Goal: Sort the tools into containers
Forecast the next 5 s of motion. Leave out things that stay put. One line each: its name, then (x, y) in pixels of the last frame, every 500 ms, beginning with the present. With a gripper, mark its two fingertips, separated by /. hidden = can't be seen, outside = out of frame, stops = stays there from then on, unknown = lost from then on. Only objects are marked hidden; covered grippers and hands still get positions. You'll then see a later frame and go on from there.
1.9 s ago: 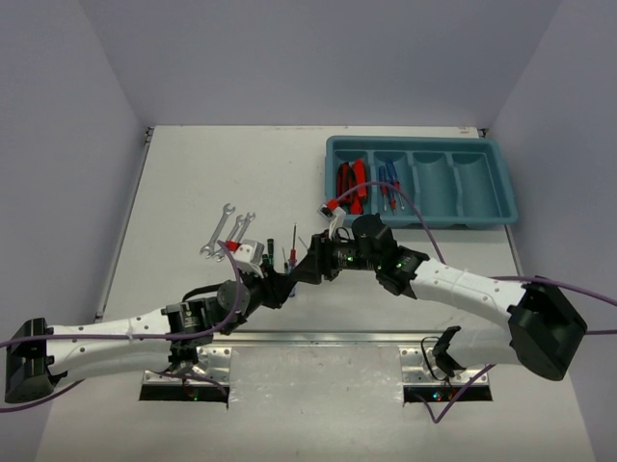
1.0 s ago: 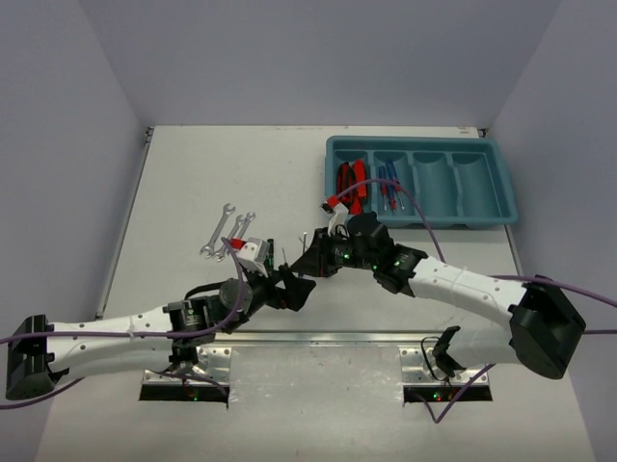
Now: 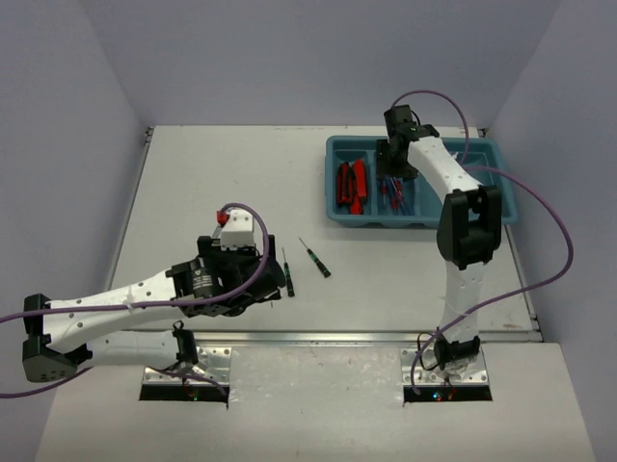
small black and green screwdriver: (315, 259) (315, 259) (318, 254) (326, 234) hidden hidden (430, 193) stops
robot's left gripper: (224, 255)/(264, 257) (204, 255)/(244, 253) (195, 248)/(235, 242) (201, 249)/(240, 245) (202, 249)/(242, 245) (210, 250)/(249, 248) (204, 249)/(243, 246) stops
robot's right gripper: (383, 178)/(401, 178) (318, 239)/(333, 230) (318, 269)/(329, 263) (325, 257)/(325, 256) (418, 177)/(419, 177) (417, 186)/(441, 183) (293, 263)/(312, 254) (285, 282)/(301, 274) (280, 282)/(297, 277) (276, 280)/(291, 276) (279, 277)/(286, 275)

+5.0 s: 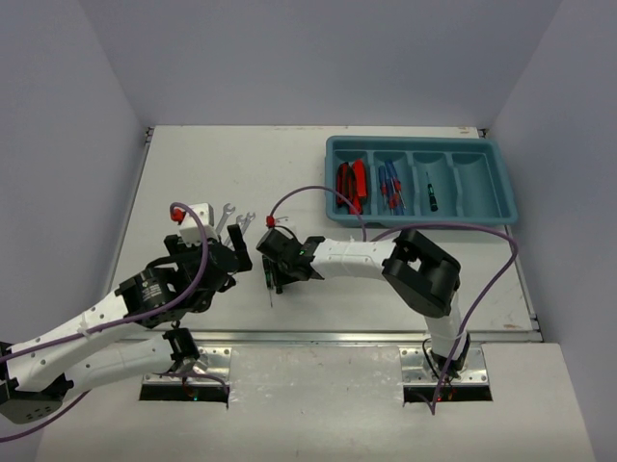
small black and green screwdriver: (278, 271) (289, 265) (292, 265) hidden (427, 190) stops
small black and green screwdriver: (271, 262) (271, 262) (272, 262) (272, 262) (272, 262) (272, 262) (272, 262) (276, 262) (294, 258) (337, 237) (385, 213)
robot's right gripper: (279, 277)/(286, 275) (292, 274)/(295, 273) (319, 262)/(320, 261) (437, 170)/(441, 170) (380, 179)/(414, 176) (274, 268)/(302, 257) (268, 251)/(279, 247) (269, 255)/(277, 251) (288, 254)/(289, 254) (403, 157)/(404, 157) (399, 170)/(431, 162)

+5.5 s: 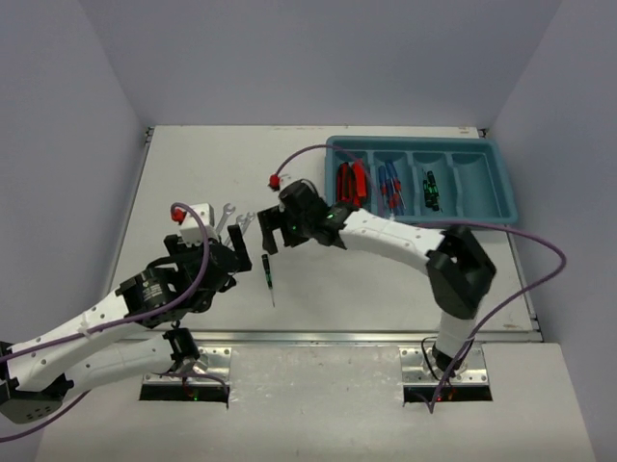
small black and green screwdriver: (269, 278) (269, 278) (288, 268) hidden hidden (425, 190) stops
small silver wrench: (242, 234) (242, 234) (242, 234) (242, 234) (242, 234) (242, 234) (242, 234) (242, 234) (243, 234) (251, 238) (260, 242)
robot's left gripper: (202, 249)/(241, 245) (199, 249)/(238, 245) (198, 249)/(237, 245) (199, 248)/(238, 244) (201, 248)/(240, 244) (212, 248)/(251, 243) (237, 232)/(266, 228) (236, 229)/(259, 228) (243, 228)/(260, 228) (254, 234)/(267, 234) (261, 241)/(263, 241)
robot's right gripper: (264, 245)/(292, 233) (259, 269)/(272, 263) (276, 270)/(276, 270) (402, 158)/(403, 158) (414, 168)/(438, 158) (346, 207)/(378, 195) (352, 247)/(381, 234) stops

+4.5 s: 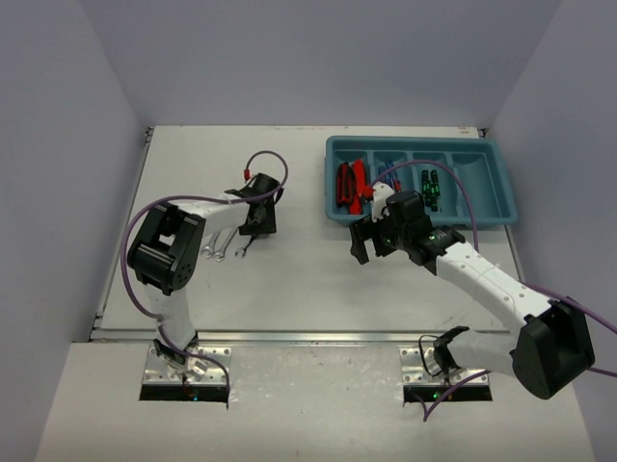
small silver wrench: (252, 238) (260, 243) (264, 246) (266, 246) (273, 249) (276, 252) (278, 255) (279, 257) (275, 266) (293, 252) (309, 248)
robot's left gripper: (254, 234)/(267, 234) (261, 241)/(263, 241) (262, 243)/(269, 244) (267, 246)/(271, 246) (274, 249)/(279, 250) (276, 254)/(283, 255) (277, 258)/(283, 260) (280, 259)/(281, 259) (274, 267)/(276, 267) (290, 252)/(291, 251) (310, 246)/(311, 245)
robot's right gripper: (352, 250)/(379, 236) (352, 250)/(379, 236) (352, 250)/(379, 236) (353, 250)/(380, 236) (353, 250)/(380, 236) (354, 250)/(380, 236) (354, 251)/(380, 236) (354, 250)/(382, 236) (343, 253)/(368, 240) (313, 271)/(326, 261) (300, 271)/(308, 263)

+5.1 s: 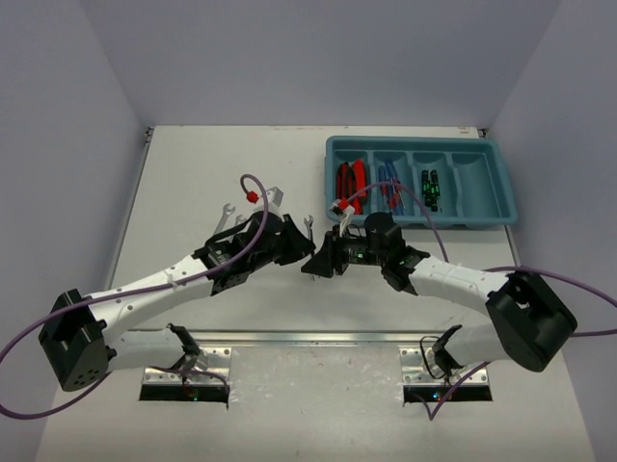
small silver wrench: (311, 247) (326, 229) hidden hidden hidden (473, 195) hidden hidden hidden (473, 195) (473, 195)
medium silver wrench: (229, 238) hidden (229, 238) (229, 238) hidden (229, 238) (229, 238) (229, 238) (234, 240) (252, 245) (265, 250)
robot's left gripper: (310, 245)/(312, 245) (261, 227)/(296, 220) (216, 248)/(255, 249) (214, 247)/(252, 249) (220, 247)/(257, 248) (225, 239)/(257, 233) (229, 231)/(259, 229) (225, 235)/(254, 236) (233, 241)/(245, 241) (250, 243)/(251, 243) (266, 256)/(266, 256)
robot's right gripper: (301, 269)/(306, 265) (354, 220)/(354, 220) (459, 187)/(459, 187) (473, 180)/(473, 179) (468, 180)/(486, 178) (370, 192)/(399, 180) (364, 204)/(387, 188) (364, 206)/(388, 187) (365, 205)/(388, 186) (355, 204)/(376, 191) (313, 229)/(328, 225)

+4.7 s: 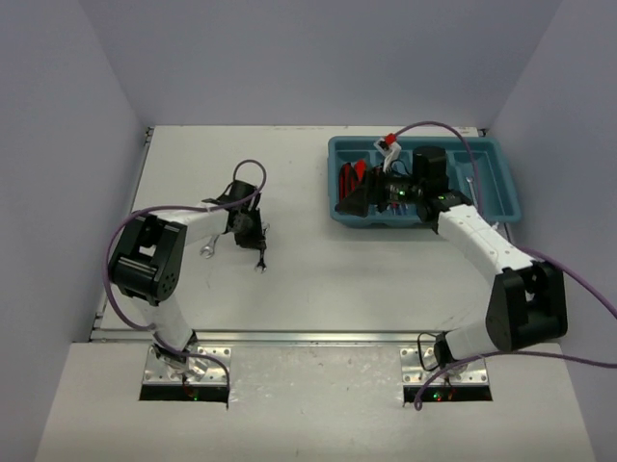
medium silver wrench: (263, 247) (266, 252) (268, 255) (268, 254) (270, 254) (264, 258) (271, 253) (299, 245) (376, 204) hidden (469, 193)
robot's left gripper: (263, 248)/(264, 248) (266, 257)/(266, 257) (261, 251)/(271, 250) (269, 250)/(273, 250) (270, 250)/(271, 250) (263, 251)/(264, 251) (269, 245)/(270, 245) (274, 243)/(284, 240) (216, 222)/(253, 217) (204, 236)/(241, 238) (205, 235)/(242, 237)
robot's right gripper: (335, 207)/(349, 200) (301, 256)/(318, 251) (310, 252)/(331, 245) (317, 250)/(338, 243) (316, 253)/(335, 245) (290, 280)/(303, 270) (274, 276)/(288, 266) (279, 269)/(279, 269) (359, 210)/(359, 210) (473, 173)/(473, 173) (472, 178)/(487, 176)

